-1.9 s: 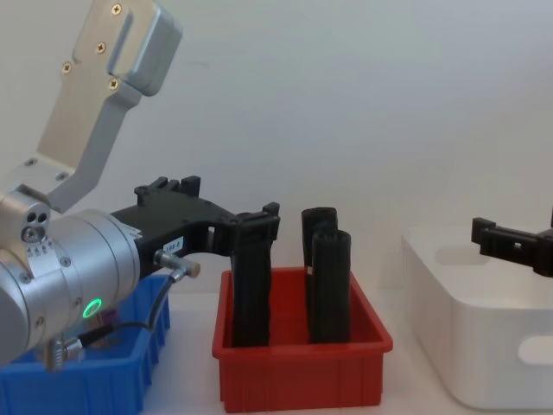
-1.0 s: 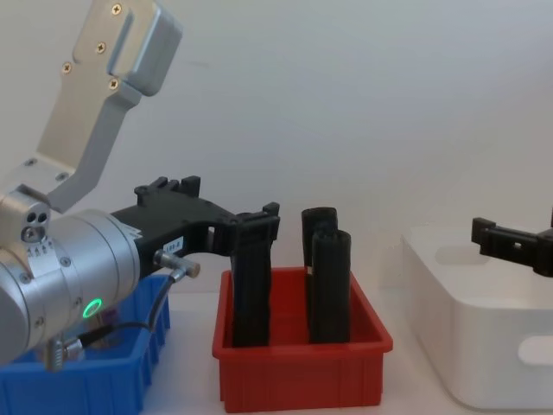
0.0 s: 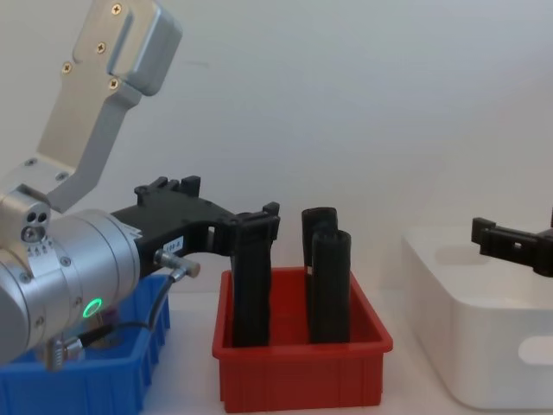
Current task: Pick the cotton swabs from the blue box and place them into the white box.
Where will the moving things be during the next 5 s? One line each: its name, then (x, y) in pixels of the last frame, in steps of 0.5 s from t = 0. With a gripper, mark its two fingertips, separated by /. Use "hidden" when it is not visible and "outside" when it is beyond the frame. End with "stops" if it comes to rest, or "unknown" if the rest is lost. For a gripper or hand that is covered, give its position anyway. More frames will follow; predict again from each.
clear swab jar with light blue lid: (60, 354) (60, 354) (60, 354) (60, 354) (60, 354) (60, 354) (63, 352) (73, 331) (89, 284) (142, 251) (194, 218)
left gripper: (272, 214)/(192, 186) (246, 211)/(168, 188) (182, 227)/(108, 211) (136, 260)/(66, 247) (104, 292)/(36, 279) (87, 317)/(25, 305) (87, 325)/(38, 317) (96, 304)/(56, 297) (113, 253)/(69, 245) (166, 221)/(125, 210) (220, 188)/(181, 176)

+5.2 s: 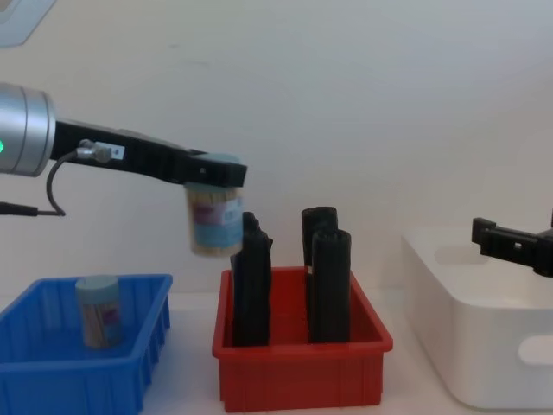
clear swab jar with light blue lid: (215, 205) (247, 196) (258, 193) (261, 192) (263, 191) (263, 191) (263, 191) (260, 189) (258, 187) (283, 184) (353, 180)
left gripper: (241, 176)/(203, 162) (274, 163)/(235, 149) (285, 158)/(248, 145) (289, 157)/(251, 143) (291, 156)/(253, 143) (291, 156)/(253, 143) (291, 156)/(253, 143) (292, 156)/(253, 142) (293, 157)/(251, 141) stops
right gripper: (480, 230)/(551, 217) (468, 231)/(543, 215) (428, 235)/(501, 211) (369, 240)/(434, 208) (308, 240)/(365, 202) (272, 234)/(330, 198) (246, 236)/(304, 199) (238, 227)/(284, 198) (232, 219)/(268, 197) (257, 215)/(295, 194) (324, 209)/(368, 192)

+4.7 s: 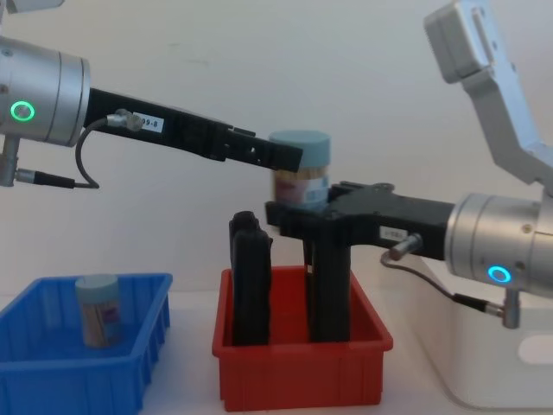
clear swab jar with light blue lid: (300, 183) (388, 177) (464, 184) (488, 209) (489, 252) (482, 311) (479, 337) stops
right gripper: (273, 214)/(312, 193) (359, 206)/(406, 191) (433, 209)/(481, 198) (460, 233)/(505, 222) (464, 252)/(510, 240) (460, 255)/(515, 240) (465, 227)/(528, 212) (481, 189)/(546, 176) (491, 169)/(551, 157) (494, 165)/(551, 153) (495, 164)/(551, 152)

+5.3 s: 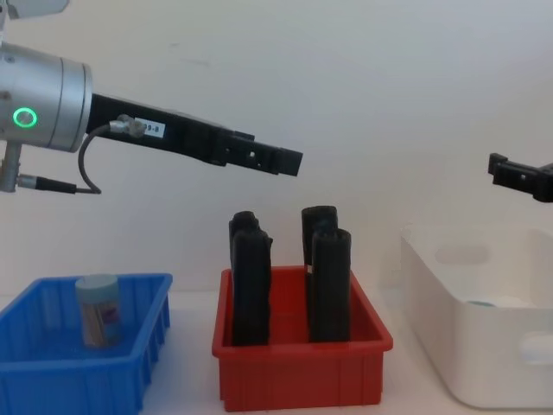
left gripper: (297, 163)/(248, 143) (296, 181)/(240, 156) (294, 199)/(231, 169) (289, 208)/(219, 177) (280, 211)/(204, 182) (273, 214)/(193, 185) stops
right gripper: (495, 163)/(551, 151) (489, 190)/(551, 178) (483, 217)/(551, 205) (480, 229)/(551, 216) (480, 229)/(551, 216) (475, 231)/(549, 217) (455, 235)/(527, 219) (434, 240)/(505, 221) (397, 246)/(463, 225) (359, 251)/(418, 227) (330, 257)/(385, 232)

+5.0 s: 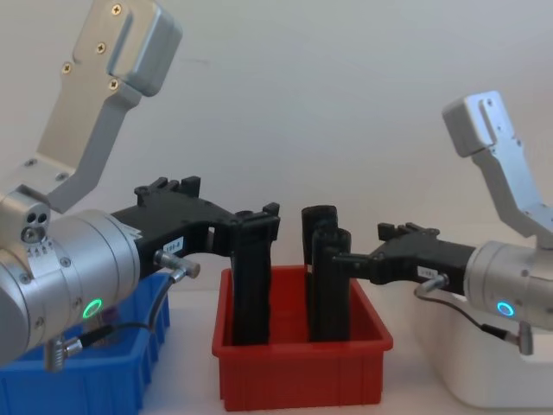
black roll of trash bags: (330, 300) (329, 300) (329, 294) (334, 259) (359, 199) (420, 154) (502, 155) (545, 191) (551, 250) (551, 303) (551, 307)
right gripper: (330, 257)/(385, 232) (323, 264)/(364, 242) (318, 265)/(349, 245) (325, 230)/(360, 211) (355, 171)/(392, 152) (422, 127)/(459, 106) (505, 126)/(530, 107) outside outside outside outside

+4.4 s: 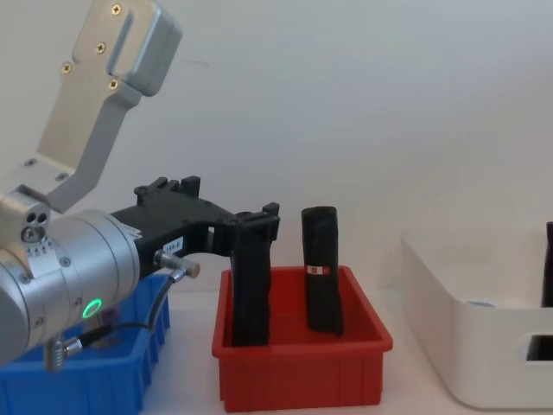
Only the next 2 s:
right gripper: outside outside (551, 169)/(551, 159) (551, 162)/(551, 153) (551, 152)/(551, 144)

